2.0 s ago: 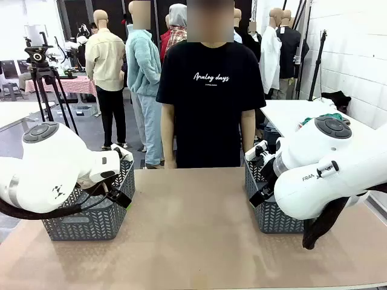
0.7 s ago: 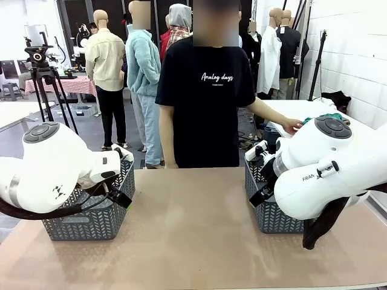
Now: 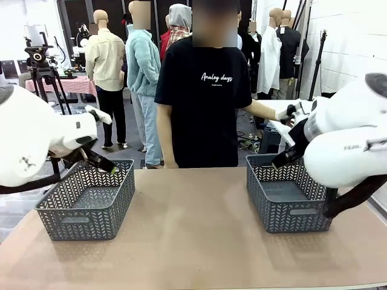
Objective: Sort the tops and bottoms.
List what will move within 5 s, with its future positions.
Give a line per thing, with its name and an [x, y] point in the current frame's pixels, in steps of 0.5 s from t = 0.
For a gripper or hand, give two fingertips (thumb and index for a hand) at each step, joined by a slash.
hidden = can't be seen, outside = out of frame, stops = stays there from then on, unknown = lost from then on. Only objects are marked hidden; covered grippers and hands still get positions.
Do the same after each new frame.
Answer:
translucent white plastic tray: [320, 127] [308, 115] [239, 105] [191, 126] [168, 126] [187, 180] [183, 185] [172, 123] [223, 105] [303, 120] [323, 130]
orange top with yellow print: hidden [305, 116] [237, 107] [192, 130] [167, 127] [187, 182] [188, 199] [188, 203] stops
teal garment: hidden [311, 101] [241, 90] [197, 116] [187, 128] [193, 191] [195, 204] stops
hand on the left: [178, 173]/[174, 181] [201, 147]/[199, 153] [201, 99]/[208, 121] [162, 107]/[159, 126] [144, 98]/[145, 114] [196, 139]/[191, 150] [187, 137]/[178, 150] [155, 81]/[150, 94] [192, 88]/[197, 107] [228, 121]/[233, 129] [220, 152]/[222, 159]
hand on the right: [294, 118]/[296, 124] [284, 99]/[282, 109] [262, 97]/[264, 109] [224, 115]/[226, 128] [206, 103]/[193, 129] [208, 153]/[201, 168] [205, 161]/[200, 173] [207, 166]/[198, 168] [254, 123]/[245, 131] [294, 113]/[294, 117] [301, 121]/[300, 130]
robot's left gripper: [112, 171]/[91, 160] [91, 166]/[71, 158] [87, 166]/[67, 159] stops
robot's right gripper: [297, 156]/[274, 167] [306, 152]/[285, 158] [314, 152]/[293, 159] stops

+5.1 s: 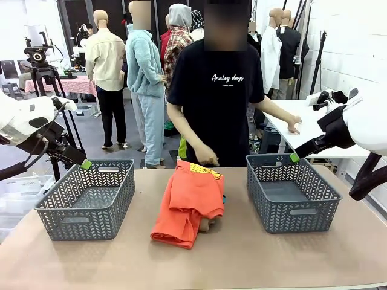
hand on the left: [216, 158]/[218, 166] [199, 163]/[198, 170] [184, 166]/[181, 173] [184, 166]/[181, 173] [184, 168]/[181, 174] [184, 168]/[181, 175] [184, 168]/[181, 175] outside outside outside outside
hand on the right: [301, 123]/[299, 134] [276, 144]/[278, 152] [256, 162]/[261, 168] [255, 163]/[258, 170] [253, 164]/[256, 171] [252, 164]/[254, 171] [251, 164]/[253, 171] outside outside outside outside
robot's left gripper: [87, 166]/[67, 159] [87, 166]/[67, 159] [87, 166]/[67, 159] [87, 166]/[67, 159] [88, 166]/[68, 159] [139, 161]/[122, 151] [173, 173]/[157, 161] [172, 172]/[155, 160] [201, 177]/[181, 168] [199, 182]/[177, 173] [194, 189]/[172, 182]

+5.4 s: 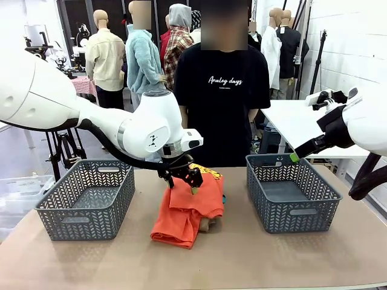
orange top with yellow print: [188, 204] [188, 205] [188, 204] [188, 200] [188, 197] [187, 188] [178, 145] [181, 141] stops
robot's left gripper: [194, 192]/[173, 186] [190, 196]/[177, 192] [184, 195]/[181, 194] [191, 173]/[188, 172] [188, 160]/[186, 159] [183, 133]/[180, 132] [173, 67]/[170, 67] stops

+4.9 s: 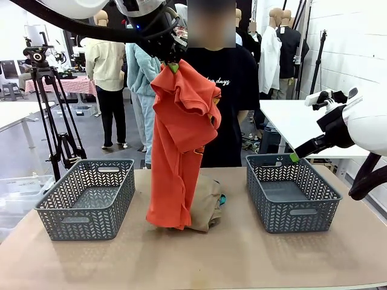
hand on the left: outside outside outside outside outside outside outside [150, 167]/[145, 170] [119, 152]/[114, 154] [96, 130]/[91, 136] [96, 126]/[92, 136]

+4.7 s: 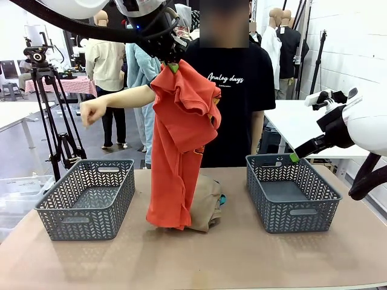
orange top with yellow print: [181, 141] [181, 141] [181, 141] [177, 134] [147, 110] [107, 89] [93, 91] [98, 119] [104, 147] [88, 178] [84, 191]
hand on the left: [91, 120]/[86, 129] [99, 130]/[95, 142] [104, 135]/[100, 149] [102, 136]/[99, 149] [99, 134]/[95, 147] [97, 131]/[92, 144] [97, 128]/[92, 140] [138, 147]/[134, 157] [180, 166]/[175, 173] [189, 170]/[184, 176] [193, 170]/[190, 176]
robot's left gripper: [175, 68]/[171, 67] [175, 68]/[171, 67] [175, 68]/[171, 67] [173, 66]/[170, 65] [130, 23]/[126, 22] [71, 8]/[67, 7] [77, 12]/[73, 10] [79, 50]/[75, 49] [90, 82]/[87, 81] [78, 138]/[75, 137] [76, 162]/[73, 161]

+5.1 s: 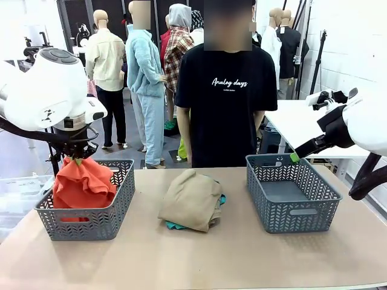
orange top with yellow print: [84, 192] [85, 192] [85, 193] [86, 200] stops
robot's left gripper: [77, 162]/[74, 162] [89, 165]/[75, 162] [95, 165]/[69, 160] [96, 164]/[68, 159] [96, 164]/[68, 159] [96, 164]/[68, 159] [96, 164]/[68, 159] [106, 130]/[76, 128] [101, 84]/[70, 86] [115, 93]/[88, 94] [115, 94]/[87, 95]

